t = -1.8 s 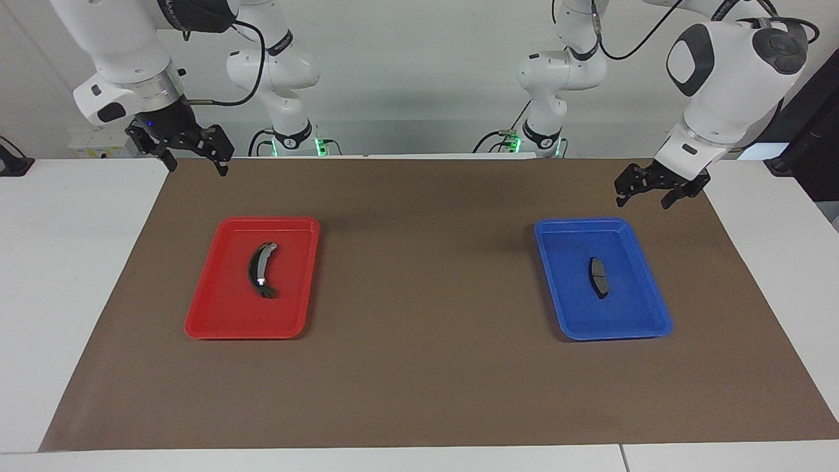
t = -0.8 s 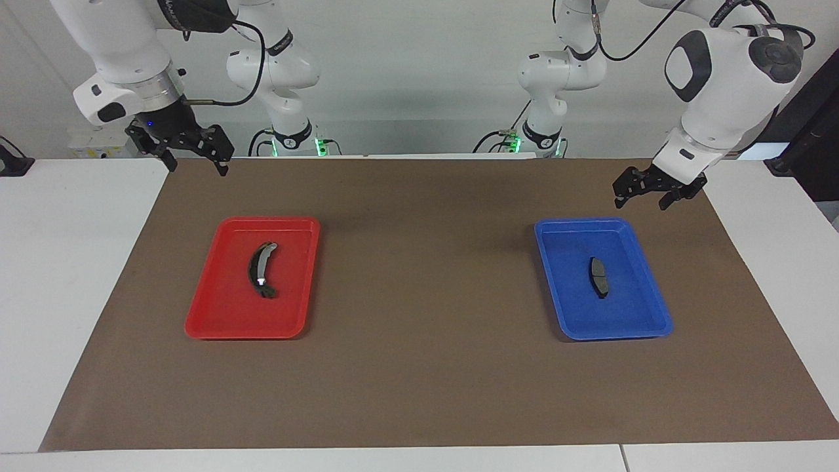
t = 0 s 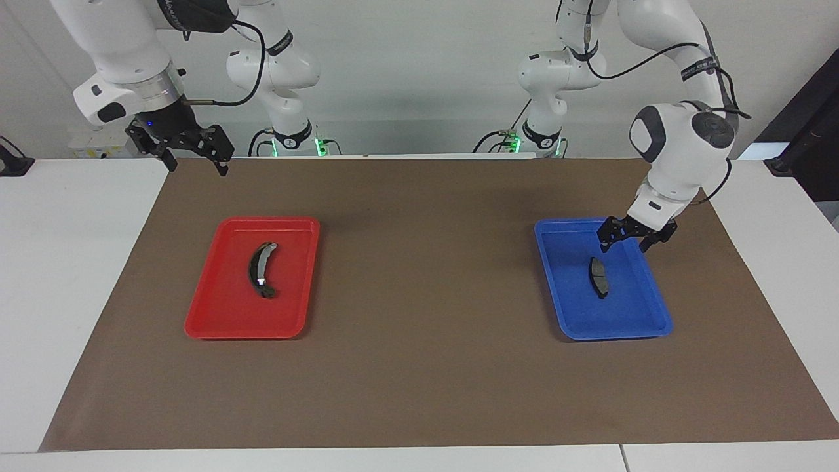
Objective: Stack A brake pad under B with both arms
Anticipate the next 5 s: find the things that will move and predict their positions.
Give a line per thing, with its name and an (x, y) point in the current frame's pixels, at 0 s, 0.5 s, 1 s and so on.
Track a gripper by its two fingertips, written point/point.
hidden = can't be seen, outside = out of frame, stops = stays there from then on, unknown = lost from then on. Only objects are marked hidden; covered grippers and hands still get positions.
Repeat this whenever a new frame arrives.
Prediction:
small flat dark brake pad: (599, 277) (599, 277) (599, 277) (599, 276) (596, 272) (525, 260) (468, 260) (450, 268) stops
robot's left gripper: (607, 249)/(643, 248) (592, 271)/(626, 270) (587, 277)/(619, 276) (592, 270)/(608, 271) (592, 263)/(606, 264) (519, 253)/(535, 254) (463, 252)/(478, 253) (436, 256)/(451, 257) (439, 251)/(474, 250) (527, 226)/(565, 230) (591, 174)/(634, 180)
robot's right gripper: (175, 167)/(222, 172) (175, 167)/(222, 172) (175, 167)/(222, 172) (175, 167)/(222, 172) (175, 167)/(222, 172) (174, 178)/(220, 183) (186, 226)/(227, 229) (230, 264)/(267, 263) (235, 268)/(271, 266) (244, 271)/(271, 269) (251, 269)/(267, 269)

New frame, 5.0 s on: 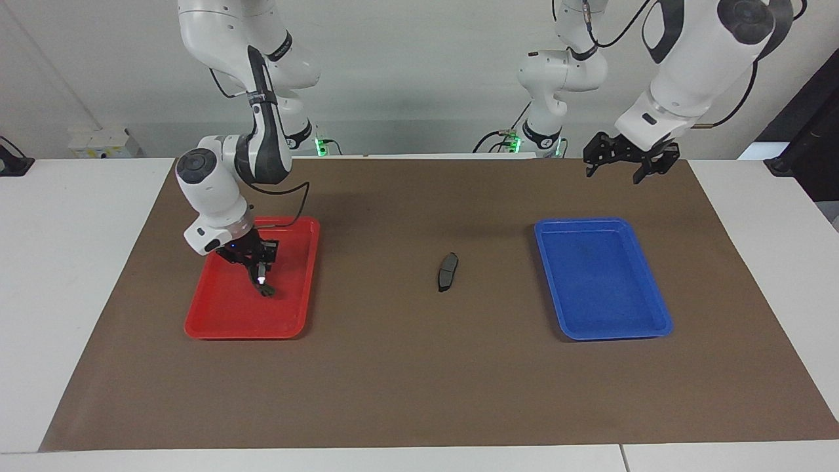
curved black and silver brake shoe: (264, 267) (311, 265) (385, 276) (411, 274) (436, 272) (440, 271) (443, 271) stops
robot's left gripper: (594, 172)/(638, 178) (624, 160)/(667, 169) (620, 161)/(663, 170) (622, 165)/(666, 173) (630, 179)/(676, 184) (632, 181)/(676, 184) stops
robot's right gripper: (252, 269)/(268, 269) (299, 260)/(316, 262) (376, 269)/(393, 274) (408, 273)/(424, 278) (425, 266)/(440, 272) (429, 266)/(444, 272) (432, 267)/(446, 272) (428, 265)/(454, 275) (403, 258)/(437, 270) (294, 248)/(335, 258) (202, 193)/(248, 201)

